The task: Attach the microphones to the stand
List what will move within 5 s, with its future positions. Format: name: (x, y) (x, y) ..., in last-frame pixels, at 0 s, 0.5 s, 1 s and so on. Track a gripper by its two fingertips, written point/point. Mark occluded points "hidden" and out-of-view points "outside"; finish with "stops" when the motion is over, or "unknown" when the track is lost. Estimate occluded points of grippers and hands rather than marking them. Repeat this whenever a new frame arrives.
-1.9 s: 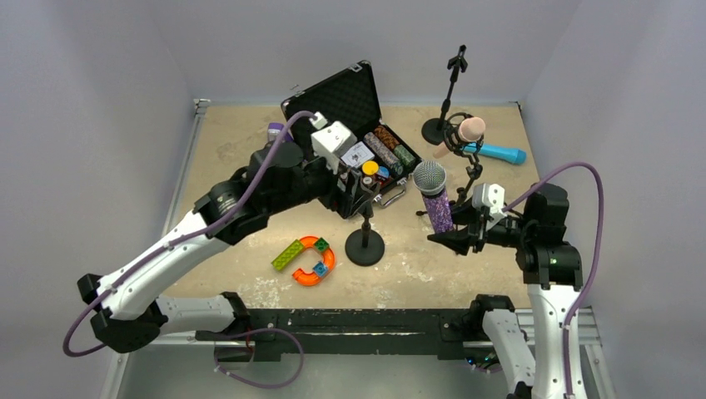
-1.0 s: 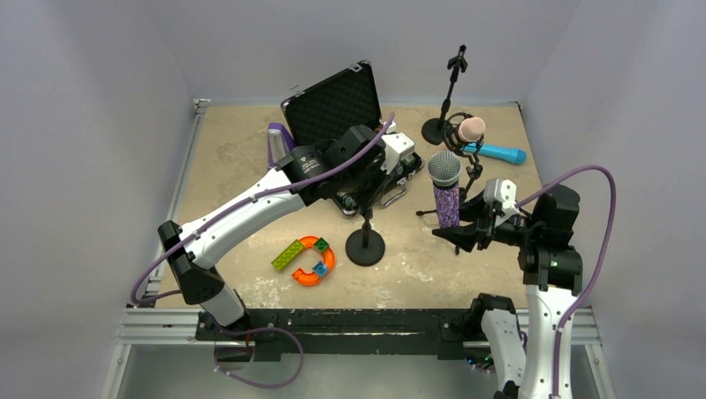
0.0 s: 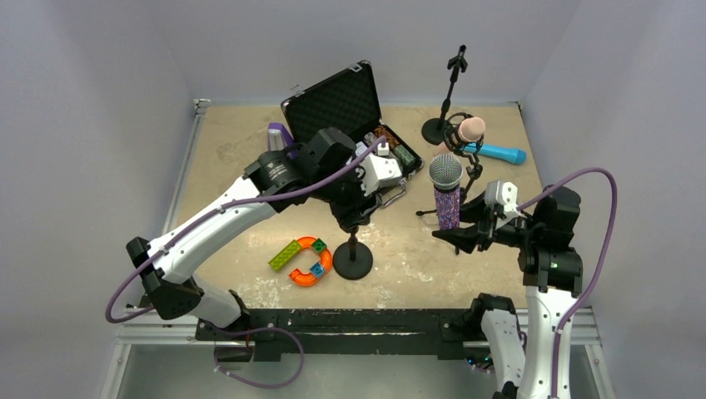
purple glitter microphone: (446, 191) (444, 194) (439, 198) (431, 202) (421, 202) (414, 203) (413, 203) (411, 204) (408, 204) (399, 201) (384, 195)
robot's left gripper: (362, 200)/(369, 222) (336, 180)/(353, 218) (300, 202)/(322, 236) (295, 215)/(317, 248) (297, 221)/(318, 253) (298, 222)/(318, 255) (298, 223)/(318, 255) (302, 227)/(320, 261) (311, 226)/(325, 265) (330, 207)/(346, 244) (345, 202)/(358, 237)
robot's right gripper: (434, 229)/(438, 214) (434, 231)/(437, 216) (434, 231)/(436, 216) (429, 239)/(430, 224) (422, 237)/(422, 221) (420, 236)/(420, 221) (419, 238)/(419, 222) (419, 238)/(419, 223) (418, 238)/(418, 223) (413, 237)/(412, 222) (397, 227)/(396, 213)

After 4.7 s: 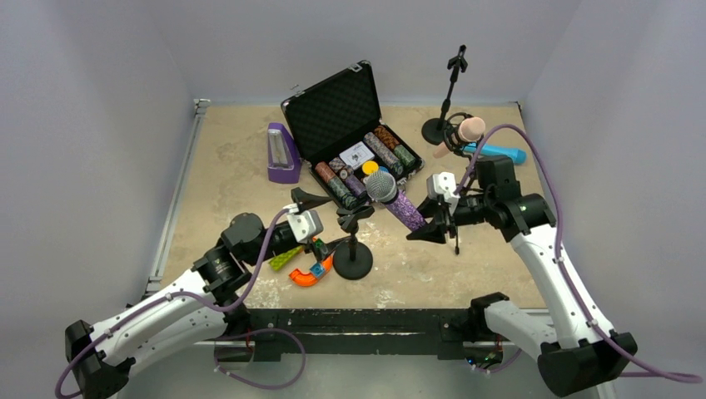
purple glitter microphone: (394, 199) (377, 193) (369, 201) (363, 205) stops
robot's left gripper: (333, 199)/(350, 235) (349, 208)/(358, 233) (351, 214)/(355, 226) (351, 216)/(356, 228) (342, 207)/(356, 238) (320, 214)/(336, 248) (309, 223)/(328, 254) (309, 225)/(329, 253) (310, 228)/(330, 255) (311, 231)/(331, 257) (316, 235)/(334, 261)
robot's right gripper: (407, 235)/(406, 220) (393, 224)/(392, 210) (384, 228)/(382, 214) (374, 237)/(371, 223) (376, 249)/(368, 219) (387, 234)/(383, 199) (407, 250)/(403, 210) (417, 262)/(416, 222) (417, 268)/(418, 230) stops

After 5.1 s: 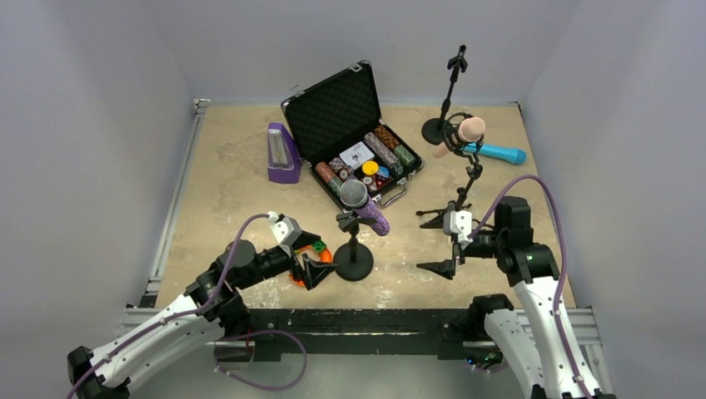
purple glitter microphone: (362, 205) (362, 205) (362, 205) (362, 205) (362, 205) (362, 205) (362, 205) (362, 205) (362, 205) (356, 197) (345, 183)
short black round-base microphone stand: (353, 247) (353, 247) (353, 247) (353, 247) (353, 247) (353, 247) (353, 247) (353, 247) (353, 247) (348, 242) (339, 232)
robot's left gripper: (321, 238)/(338, 264) (328, 244)/(343, 270) (334, 248)/(347, 276) (338, 248)/(350, 276) (340, 250)/(352, 279) (344, 251)/(355, 279) (346, 251)/(357, 280) (349, 250)/(360, 279) (349, 234)/(363, 262) (350, 222)/(361, 240) (360, 233)/(361, 234)

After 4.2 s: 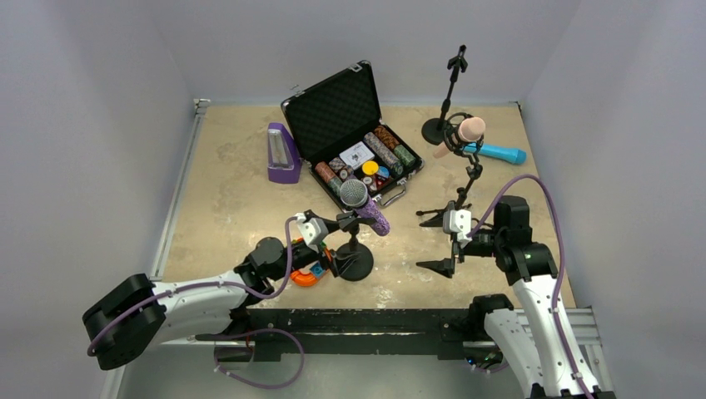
purple glitter microphone: (362, 205) (351, 191) (340, 177) (324, 162) (279, 140) (236, 119) (234, 122) (238, 119) (240, 125) (239, 134) (239, 136)
short black round-base microphone stand: (353, 247) (344, 237) (335, 228) (323, 218) (288, 202) (254, 188) (253, 190) (255, 186) (257, 187) stops
robot's left gripper: (346, 224)/(362, 250) (358, 229)/(361, 234) (360, 224)/(361, 226) (314, 194)/(316, 196) (268, 175)/(270, 176) (246, 163)/(247, 163) (244, 166)/(246, 166) (248, 161)/(250, 161) (245, 161)/(254, 161) (231, 162)/(260, 161) (222, 186)/(255, 183)

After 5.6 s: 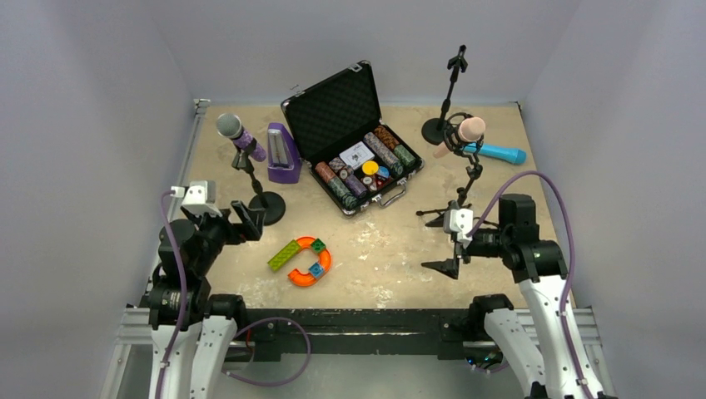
pink microphone: (461, 134) (461, 134) (461, 134) (461, 134) (461, 134) (461, 134) (460, 135) (462, 134) (504, 120) (538, 117) (549, 118)
black tripod stand with shock mount: (461, 185) (461, 185) (461, 185) (461, 185) (461, 185) (461, 185) (461, 185) (465, 182) (496, 173) (523, 170) (531, 170)
robot's left gripper: (231, 210)/(263, 209) (269, 223)/(292, 235) (295, 232)/(310, 251) stops
robot's right gripper: (422, 263)/(425, 225) (432, 275)/(438, 236) (445, 261)/(456, 222) (464, 217)/(491, 187) (465, 195)/(496, 175) (460, 194)/(486, 176) (459, 191)/(476, 175) (463, 181)/(466, 179) (490, 170)/(492, 169) (529, 169)/(532, 169) (531, 169)/(536, 168)

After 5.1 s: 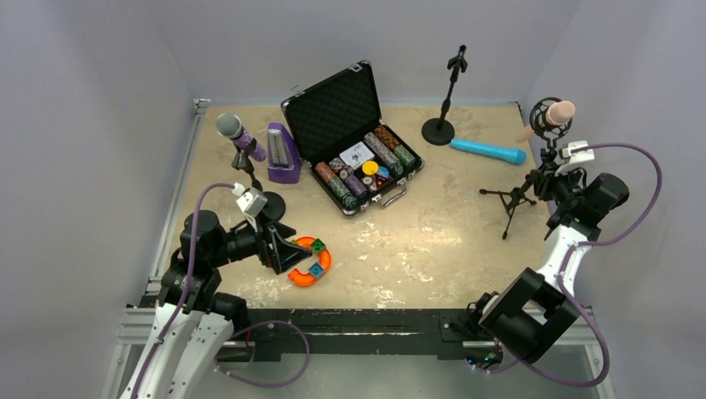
robot's right gripper: (533, 170)/(540, 169) (531, 175)/(546, 173) (526, 180)/(553, 175) (524, 192)/(555, 187) (513, 208)/(547, 201) (498, 219)/(531, 208) (480, 224)/(508, 206) (452, 227)/(473, 202) (442, 210)/(461, 183) (439, 182)/(458, 157) (437, 168)/(458, 145)

